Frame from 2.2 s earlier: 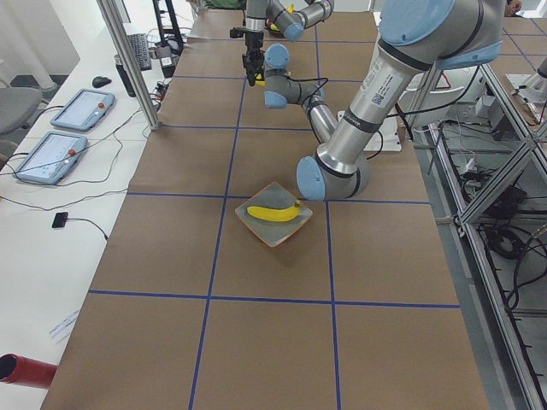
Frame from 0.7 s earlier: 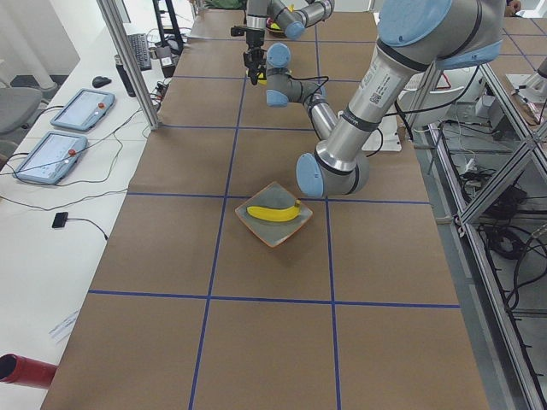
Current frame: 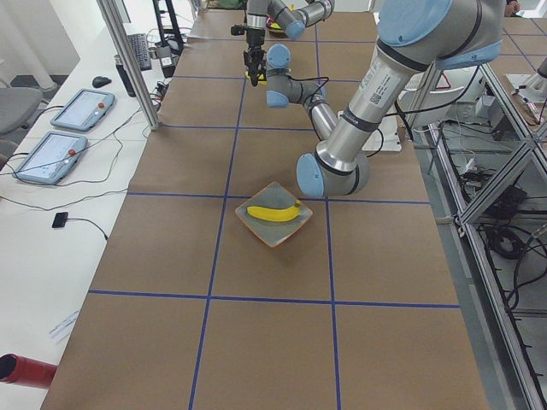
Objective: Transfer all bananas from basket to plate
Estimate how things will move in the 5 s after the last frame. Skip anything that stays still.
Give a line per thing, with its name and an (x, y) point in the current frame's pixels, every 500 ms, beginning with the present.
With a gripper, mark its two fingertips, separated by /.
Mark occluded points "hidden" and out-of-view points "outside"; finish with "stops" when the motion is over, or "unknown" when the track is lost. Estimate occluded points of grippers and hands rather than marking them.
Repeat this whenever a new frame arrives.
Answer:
yellow banana: (263, 79) (263, 83) (263, 88) (262, 113) (261, 138) (262, 165) (263, 182) (264, 200) (265, 207) stops
robot's left gripper: (272, 86)/(270, 76) (272, 86)/(270, 77) (271, 90)/(269, 80) (274, 109)/(271, 99) (274, 139)/(269, 129) (275, 165)/(269, 156) (275, 188)/(270, 179) (276, 201)/(270, 191) (275, 207)/(262, 186) (250, 204)/(237, 181) (226, 211)/(218, 186)
robot's right gripper: (252, 77)/(256, 76) (249, 73)/(258, 71) (243, 61)/(253, 60) (238, 54)/(249, 52) (237, 54)/(248, 52) (237, 55)/(247, 53) (237, 56)/(248, 53) (237, 56)/(248, 53) (237, 56)/(248, 53) (238, 54)/(247, 51) (246, 40)/(249, 34)

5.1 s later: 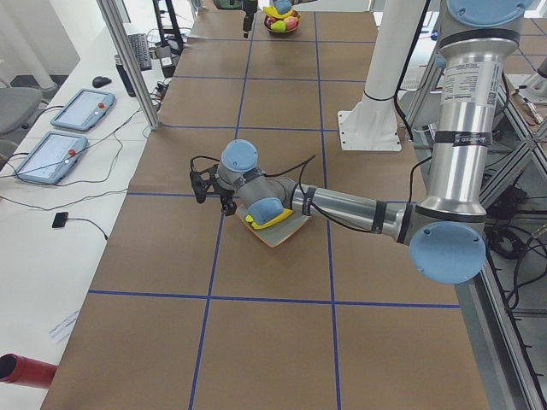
yellow banana: (279, 13) (279, 13) (279, 13) (279, 13) (279, 13) (279, 13) (279, 12) (279, 11) hidden hidden (244, 5)
robot's left gripper: (223, 209)/(216, 184) (216, 202)/(210, 177) (215, 198)/(209, 173) (213, 193)/(208, 169) (215, 191)/(210, 167) (215, 189)/(211, 165) (215, 188)/(211, 164) (215, 187)/(211, 164) (215, 187)/(211, 163) (215, 187)/(211, 164) (215, 183)/(211, 160)
robot's right gripper: (247, 37)/(250, 30) (256, 16)/(258, 7) (256, 10)/outside (257, 10)/outside (262, 15)/(268, 2) (266, 16)/(271, 3) (268, 14)/(273, 2) (270, 12)/(272, 6) (268, 11)/(270, 5) outside outside

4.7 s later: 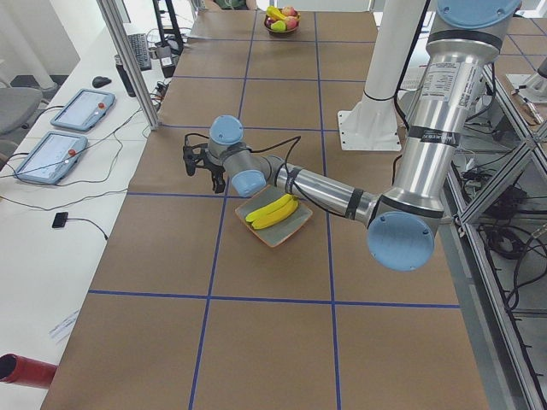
yellow banana: hidden (244, 5) (245, 30) (246, 58) (247, 76) (246, 79) (245, 83) (246, 84) (248, 86) (249, 88) (251, 91)
robot's left gripper: (215, 188)/(211, 165) (214, 176)/(211, 153) (220, 140)/(214, 118) (231, 107)/(221, 86) (239, 102)/(229, 81) (248, 98)/(239, 78) (253, 97)/(245, 77) (259, 98)/(251, 79) (263, 99)/(254, 80) (263, 98)/(256, 82) (262, 96)/(258, 86)
robot's right gripper: outside (234, 5)/outside (225, 43)/(228, 39) (228, 66)/(232, 62) (228, 74)/(233, 71) (232, 83)/(237, 80) stops

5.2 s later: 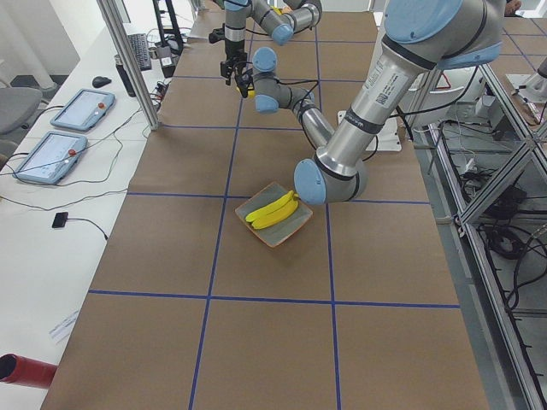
yellow banana: (252, 92) (248, 106) (245, 120) (241, 140) (238, 176) (243, 199) (248, 215) (254, 219) (264, 220) (274, 220) (274, 222)
robot's left gripper: (262, 96)/(258, 87) (262, 98)/(258, 89) (259, 109)/(254, 101) (258, 143)/(251, 135) (256, 175)/(247, 167) (260, 196)/(250, 190) (265, 204)/(254, 202) (270, 206)/(259, 205) (282, 206)/(271, 206) (287, 204)/(276, 204) (289, 204)/(278, 204)
robot's right gripper: (230, 86)/(239, 80) (226, 80)/(239, 73) (218, 63)/(232, 57) stops

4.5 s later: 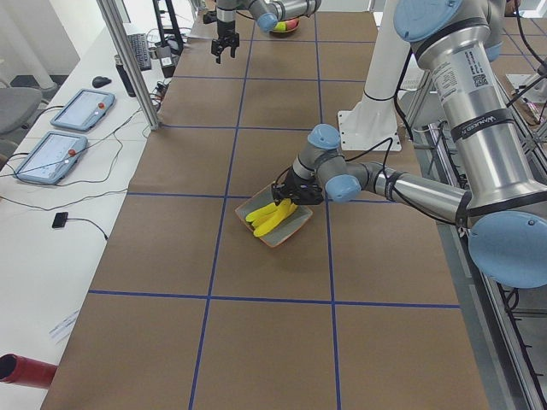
robot's left gripper: (287, 204)/(276, 204) (289, 204)/(278, 204) (296, 202)/(273, 202) (290, 193)/(267, 191) (267, 181)/(247, 169) (249, 184)/(239, 169) (243, 193)/(240, 177) (240, 187)/(238, 171) (238, 180)/(236, 164) stops
robot's right gripper: (220, 64)/(233, 58) (221, 64)/(234, 59) (221, 64)/(234, 59) (222, 59)/(233, 53) (228, 49)/(236, 41) (235, 34)/(239, 24) (251, 13)/(253, 4) outside (274, 5)/outside (275, 10)/(280, 2) (272, 13)/(277, 7)

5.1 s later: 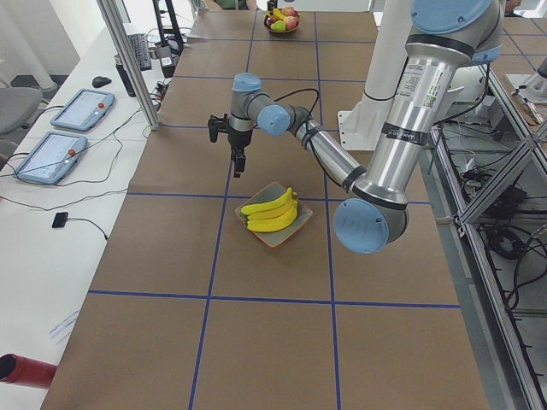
yellow banana: (276, 14) (276, 14) (276, 14) (276, 14) (276, 14) (276, 14) (275, 12) (274, 7) (272, 4) (256, 25) (240, 45)
robot's left gripper: (236, 177)/(234, 160) (236, 176)/(234, 159) (236, 174)/(234, 158) (236, 174)/(233, 158) (236, 174)/(233, 157) (235, 173)/(233, 157) (235, 174)/(233, 158) (235, 174)/(233, 158) (235, 174)/(233, 158) (228, 164)/(226, 148) (225, 144)/(223, 126)
robot's right gripper: (273, 14)/(277, 7) (275, 14)/(279, 8) (277, 15)/(281, 9) (278, 15)/(281, 10) (279, 15)/(282, 10) (279, 15)/(281, 10) (274, 13)/(276, 9) (273, 9)/(275, 5) outside (233, 10)/(235, 6) (225, 47)/(226, 44)

